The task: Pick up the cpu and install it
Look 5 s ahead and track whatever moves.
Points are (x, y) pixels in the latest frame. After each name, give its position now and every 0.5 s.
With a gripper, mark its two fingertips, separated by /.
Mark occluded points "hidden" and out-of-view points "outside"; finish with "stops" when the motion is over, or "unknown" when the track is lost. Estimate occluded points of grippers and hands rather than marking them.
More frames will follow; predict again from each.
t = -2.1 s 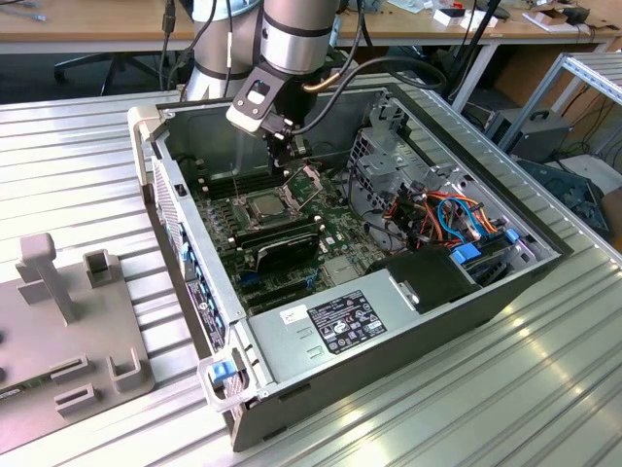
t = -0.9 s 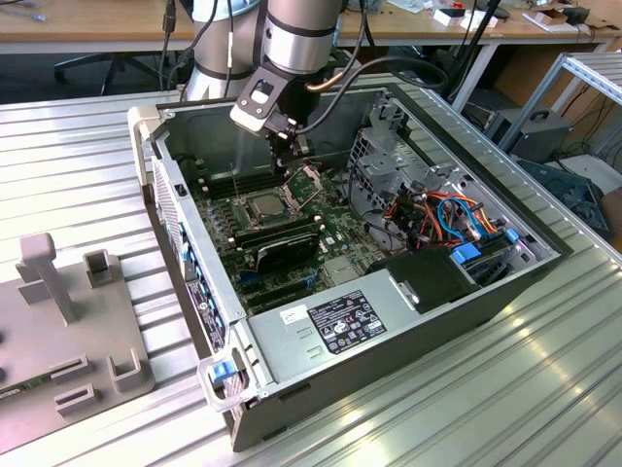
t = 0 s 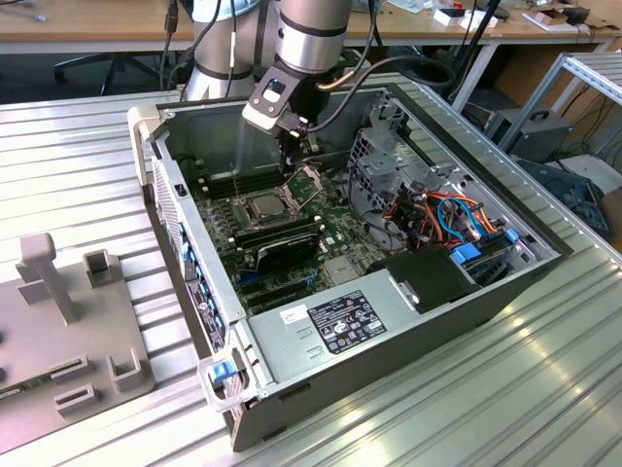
gripper: (288, 170)/(287, 170) (288, 170)/(288, 170) (290, 170)/(290, 169) (294, 169)/(294, 169) (295, 169)/(294, 168) (295, 169)/(295, 168) (295, 169)/(295, 168) (296, 168)/(295, 168) (296, 168)/(296, 168) (297, 168)/(297, 168) (302, 167)/(302, 167)

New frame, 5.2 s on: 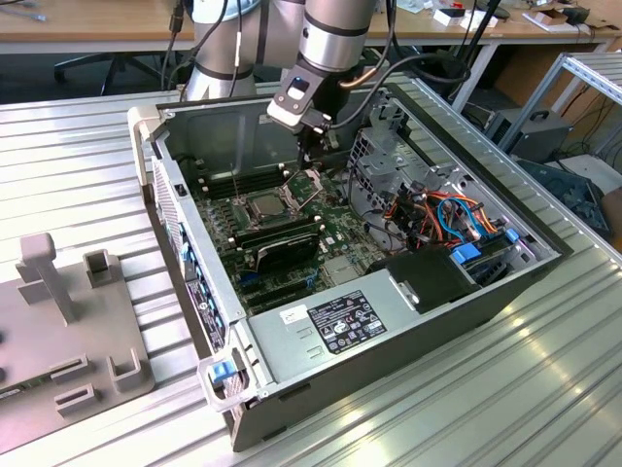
gripper: (305, 167)/(305, 166) (313, 165)/(313, 165) (323, 163)/(322, 163) (328, 162)/(328, 162) (330, 162)/(329, 162) (330, 162)/(329, 162) (330, 162)/(330, 162) (330, 162)/(330, 162) (329, 163)/(329, 163) (329, 166)/(328, 166) (328, 170)/(328, 169)

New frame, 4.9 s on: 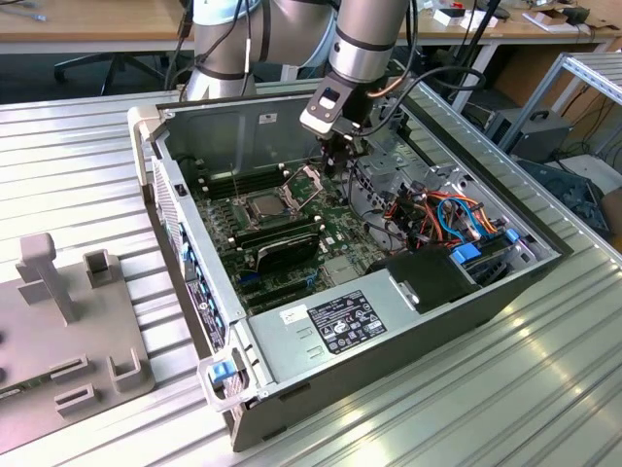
metal CPU socket retention frame: (302, 188) (302, 188) (302, 188) (302, 188) (301, 187) (301, 187) (299, 187) (294, 187) (290, 186) (276, 196) (266, 204)
gripper: (328, 169)/(328, 168) (327, 173)/(327, 172) (326, 176)/(326, 176) (326, 176)/(326, 176) (324, 177)/(324, 176) (322, 177)/(322, 177) (321, 177)/(321, 177) (314, 179)/(314, 178) (305, 181)/(305, 180) (298, 182)/(298, 182) (294, 183)/(294, 183)

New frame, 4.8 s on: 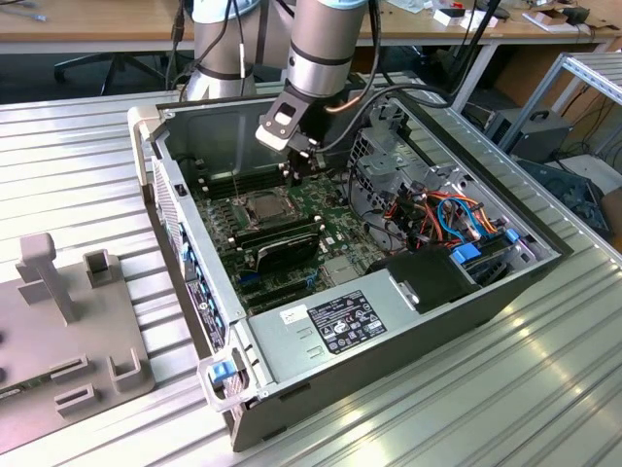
gripper: (295, 183)/(295, 183) (294, 183)/(293, 183) (292, 184)/(292, 184) (284, 187)/(283, 186) (277, 189)/(276, 189) (272, 190)/(272, 190) (269, 191)/(268, 191) (261, 196)/(261, 195) (257, 199)/(257, 199) stops

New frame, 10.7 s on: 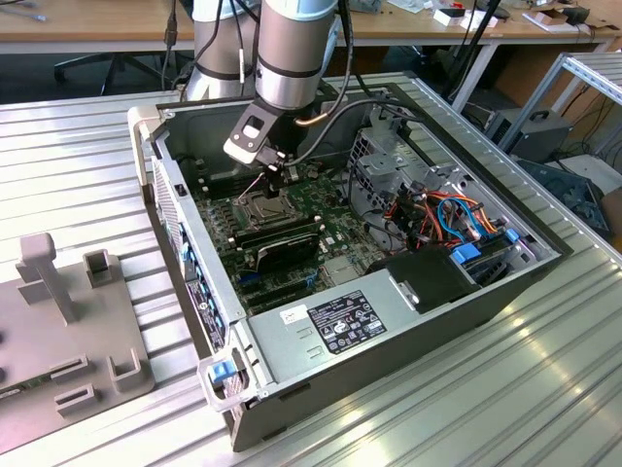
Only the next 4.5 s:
gripper: (272, 195)/(272, 195) (273, 196)/(273, 195) (273, 196)/(273, 196) (272, 196)/(272, 196) (268, 197)/(268, 197) (268, 197)/(268, 197) (267, 197)/(267, 197) (265, 197)/(265, 196) (261, 194)/(261, 194) (257, 190)/(257, 190)

